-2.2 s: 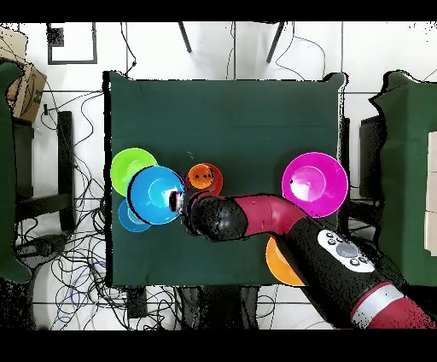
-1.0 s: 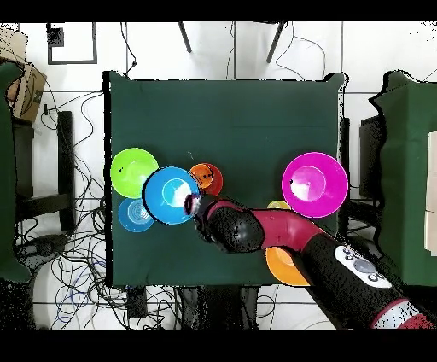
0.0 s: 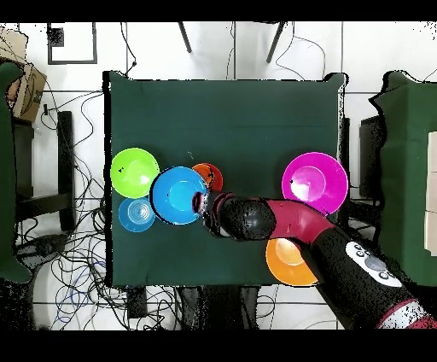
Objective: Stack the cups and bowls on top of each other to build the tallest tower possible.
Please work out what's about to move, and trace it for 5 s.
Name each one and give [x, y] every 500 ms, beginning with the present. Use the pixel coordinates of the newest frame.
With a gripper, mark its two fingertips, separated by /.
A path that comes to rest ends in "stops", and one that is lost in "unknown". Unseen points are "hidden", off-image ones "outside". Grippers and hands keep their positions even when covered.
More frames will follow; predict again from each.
large blue bowl: [180, 195] [183, 189] [187, 180] [192, 172] [197, 168] [201, 167] [201, 172] [193, 179] [175, 184] [170, 189] [173, 189]
gripper: [202, 197]/[202, 197] [205, 190]/[205, 190] [210, 185]/[210, 185] [215, 177]/[215, 177] [218, 174]/[218, 174] [221, 173]/[221, 173] [224, 178]/[224, 178] [216, 182]/[216, 182] [196, 182]/[196, 182] [193, 187]/[193, 187] [197, 187]/[197, 187]

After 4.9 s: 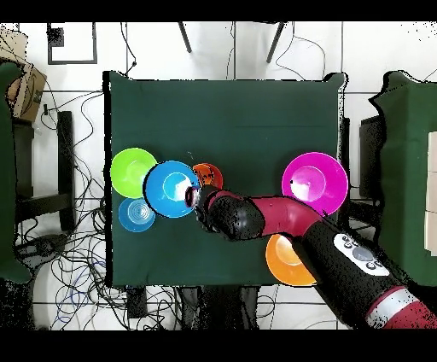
large blue bowl: [172, 189] [179, 188] [182, 187] [186, 187] [190, 188] [189, 189] [185, 190] [181, 191] [186, 193] [191, 198] [184, 196]
gripper: [196, 188]/[196, 188] [201, 187]/[201, 187] [204, 187]/[204, 187] [208, 187]/[208, 187] [213, 188]/[213, 188] [210, 190]/[210, 190] [203, 191]/[203, 191] [202, 191]/[202, 191] [207, 193]/[207, 193] [211, 199]/[211, 199] [204, 194]/[204, 194]

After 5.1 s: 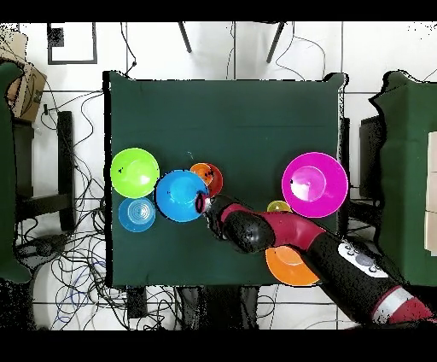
large blue bowl: [182, 195] [173, 191] [171, 190] [174, 189] [178, 191] [178, 192] [175, 193] [175, 191] [174, 187] [169, 187] [169, 185]
gripper: [203, 193]/[203, 193] [193, 188]/[193, 188] [190, 189]/[190, 189] [193, 188]/[193, 188] [197, 190]/[197, 190] [199, 190]/[199, 190] [195, 192]/[195, 192] [195, 189]/[195, 189] [195, 188]/[195, 188] [187, 190]/[187, 190] [189, 189]/[189, 189]

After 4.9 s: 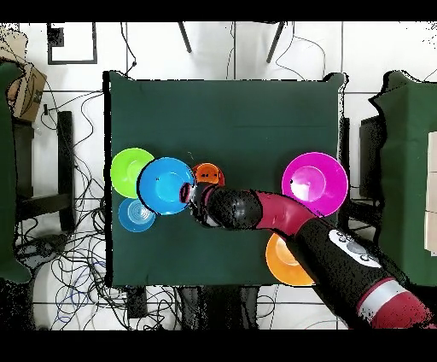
large blue bowl: [167, 186] [180, 180] [198, 170] [206, 166] [207, 168] [210, 173] [205, 190] [195, 200] [194, 204] [192, 204] [186, 205]
gripper: [189, 189]/[189, 189] [200, 185]/[200, 185] [216, 178]/[216, 178] [222, 175]/[222, 175] [223, 177]/[223, 177] [226, 181]/[226, 181] [222, 195]/[222, 195] [215, 203]/[215, 203] [214, 206]/[214, 206] [212, 206]/[212, 206] [207, 206]/[207, 206]

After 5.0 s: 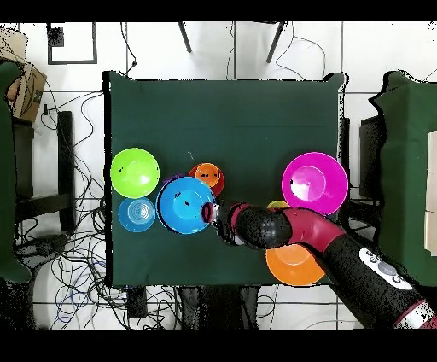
large blue bowl: [186, 205] [193, 197] [203, 190] [213, 184] [213, 183] [210, 184] [209, 185] [208, 184] [206, 184] [204, 184] [201, 183]
gripper: [207, 206]/[207, 206] [213, 200]/[213, 200] [223, 193]/[223, 193] [233, 187]/[233, 187] [232, 186]/[232, 186] [230, 188]/[230, 188] [229, 189]/[229, 189] [228, 188]/[228, 188] [225, 188]/[225, 188] [224, 188]/[224, 188] [222, 186]/[222, 186]

